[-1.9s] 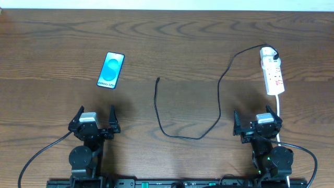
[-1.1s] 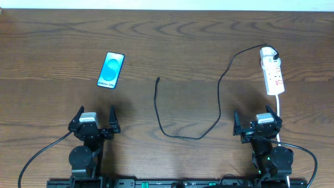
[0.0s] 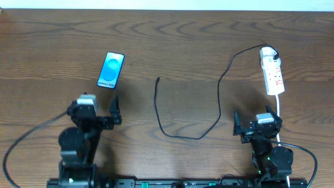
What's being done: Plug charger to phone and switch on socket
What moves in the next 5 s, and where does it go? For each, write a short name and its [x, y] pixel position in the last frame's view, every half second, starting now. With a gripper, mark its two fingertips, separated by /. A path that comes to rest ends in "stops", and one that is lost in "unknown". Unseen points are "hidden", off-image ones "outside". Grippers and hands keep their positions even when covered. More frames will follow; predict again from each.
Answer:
robot's left gripper: [88, 93]/[116, 94] [86, 71]/[115, 70] [88, 38]/[116, 37] [95, 37]/[121, 38] [97, 46]/[122, 47] [100, 59]/[123, 59] [101, 63]/[123, 63] [102, 67]/[123, 67] [102, 69]/[124, 69] [103, 70]/[123, 70] [104, 75]/[123, 70]

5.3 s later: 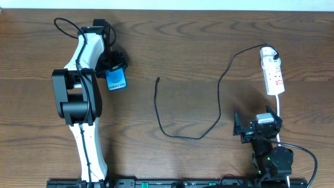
blue-screen smartphone: [113, 72] [117, 72] [118, 70] [119, 68] [119, 68] [119, 70] [119, 73] [124, 73] [135, 68] [145, 65] [149, 65]
robot's left gripper: [107, 77]/[124, 70] [110, 75]/[128, 72] [110, 71]/[128, 70] [111, 68]/[129, 67] [111, 68]/[129, 67] [111, 69]/[128, 68] [112, 74]/[128, 72] [116, 71]/[132, 67] [130, 70]/[143, 61] [140, 68]/[150, 57] [145, 69]/[153, 56]

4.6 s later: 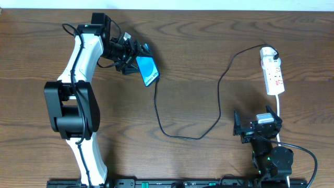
blue-screen smartphone: [147, 65] [150, 65] [152, 64] [154, 63] [155, 60] [152, 54] [142, 52] [137, 50] [136, 50] [136, 49] [137, 47]
robot's left gripper: [141, 68]/[151, 56] [145, 70]/[154, 57] [146, 70]/[154, 56] [149, 68]/[156, 53] [151, 65]/[156, 49] [148, 59]/[153, 43] [135, 56]/[138, 40] [134, 56]/[138, 40] [132, 56]/[135, 39] [132, 56]/[135, 39] [136, 54]/[136, 35]
robot's right gripper: [236, 111]/[265, 105] [235, 111]/[265, 105] [235, 111]/[265, 105] [235, 111]/[265, 105] [235, 111]/[265, 105] [237, 110]/[267, 105] [243, 108]/[273, 105] [242, 105]/[273, 102] [235, 102]/[263, 97] [224, 85]/[249, 77] [216, 79]/[238, 72]

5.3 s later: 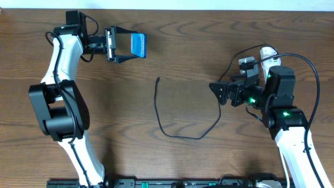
blue-screen smartphone: [138, 45] [143, 49] [149, 53] [160, 59] [170, 64] [174, 67] [176, 69] [183, 67] [187, 53] [181, 32] [179, 32]
robot's left gripper: [137, 53]/[136, 34] [137, 53]/[136, 34] [147, 62]/[150, 44] [153, 65]/[157, 48] [168, 72]/[173, 55] [173, 75]/[180, 58] [173, 75]/[180, 58] [175, 73]/[180, 60] [168, 47]/[173, 35] [165, 41]/[169, 29] [169, 35]/[173, 23]
robot's right gripper: [210, 85]/[229, 77] [210, 82]/[228, 74] [201, 68]/[218, 66] [178, 65]/[198, 65] [175, 68]/[189, 69] [173, 68]/[183, 69] [177, 68]/[180, 68] [181, 68]/[181, 68] [193, 47]/[193, 47] [180, 32]/[180, 32] [180, 33]/[180, 33]

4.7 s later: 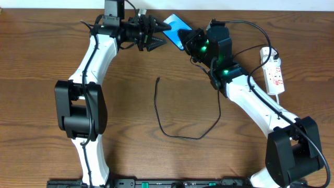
blue-screen smartphone: [178, 32] [180, 32] [182, 24] [181, 23] [178, 21] [181, 32] [183, 43] [186, 55] [191, 65] [191, 66] [186, 65]
robot's left gripper: [166, 39]/[170, 27] [171, 30]/[174, 20] [175, 21]/[176, 12] [178, 22]/[179, 12] [178, 19]/[178, 18] [174, 20]/[174, 19] [164, 31]/[164, 31] [189, 57]/[189, 56] [189, 62]/[189, 62] stops
robot's right gripper: [179, 32]/[179, 32] [181, 31]/[181, 32] [181, 25]/[181, 25] [180, 25]/[180, 25] [180, 22]/[180, 24] [173, 27]/[176, 35] [191, 28]/[198, 31] [200, 50]/[209, 52] [201, 62]/[210, 62] [200, 65]/[210, 63] [192, 63]/[201, 62]

